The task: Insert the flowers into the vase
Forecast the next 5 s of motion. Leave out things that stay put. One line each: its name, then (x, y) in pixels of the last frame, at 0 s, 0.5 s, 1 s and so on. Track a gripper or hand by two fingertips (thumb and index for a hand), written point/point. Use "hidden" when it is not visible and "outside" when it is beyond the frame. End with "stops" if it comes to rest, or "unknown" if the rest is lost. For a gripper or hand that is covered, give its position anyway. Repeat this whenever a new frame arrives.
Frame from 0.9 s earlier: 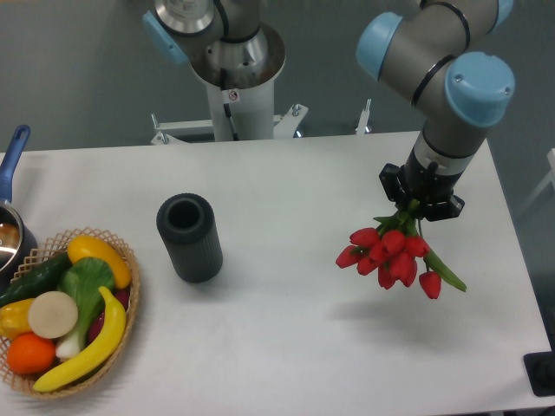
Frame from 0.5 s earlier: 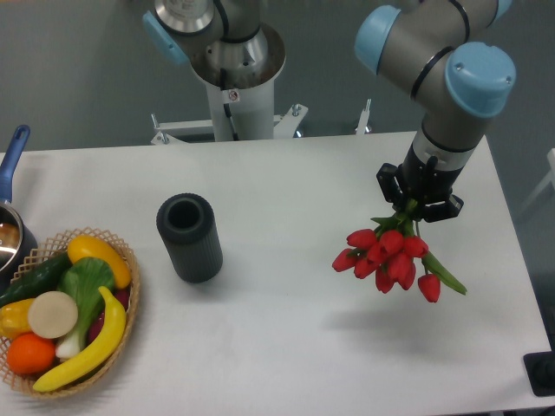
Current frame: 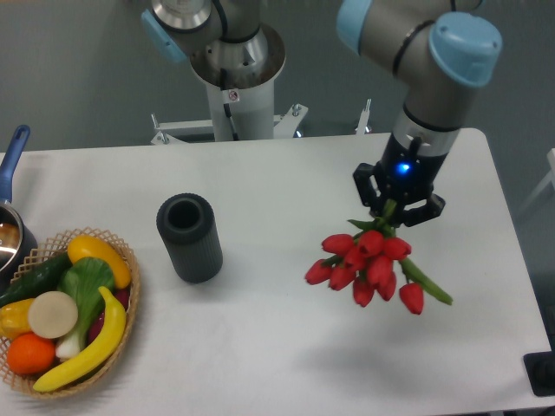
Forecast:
red tulip bouquet: (371, 263) (320, 259) (273, 216) (233, 170) (210, 140) (201, 150) (185, 165) (178, 170) (174, 178) (173, 187) (176, 193)
gripper: (383, 230)/(376, 227) (331, 245)/(323, 240) (272, 225)/(264, 219) (227, 179)/(219, 171) (208, 163)/(200, 155) (206, 173)/(198, 165) (188, 187)/(179, 176) (184, 192)/(175, 181) (184, 199)/(168, 179) (189, 204)/(165, 175) (197, 206)/(164, 167)

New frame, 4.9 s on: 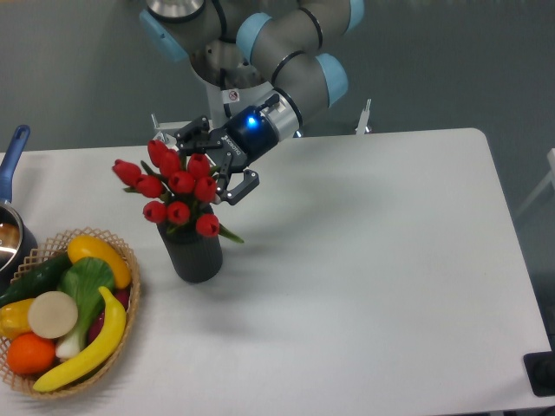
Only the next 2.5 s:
red tulip bouquet: (176, 192) (178, 195) (179, 197) (179, 198) (179, 205) (210, 284)
dark gray cylindrical vase: (190, 237) (190, 237) (190, 237) (190, 237) (191, 246) (220, 311)
human hand: outside outside (144, 413)/(117, 383) (199, 307)/(146, 275) (213, 270)/(160, 240) (227, 341)/(188, 308)
gripper: (196, 207)/(164, 169) (205, 212)/(173, 175) (214, 207)/(180, 171) (274, 188)/(233, 162) (342, 169)/(297, 151) (386, 169)/(341, 151)

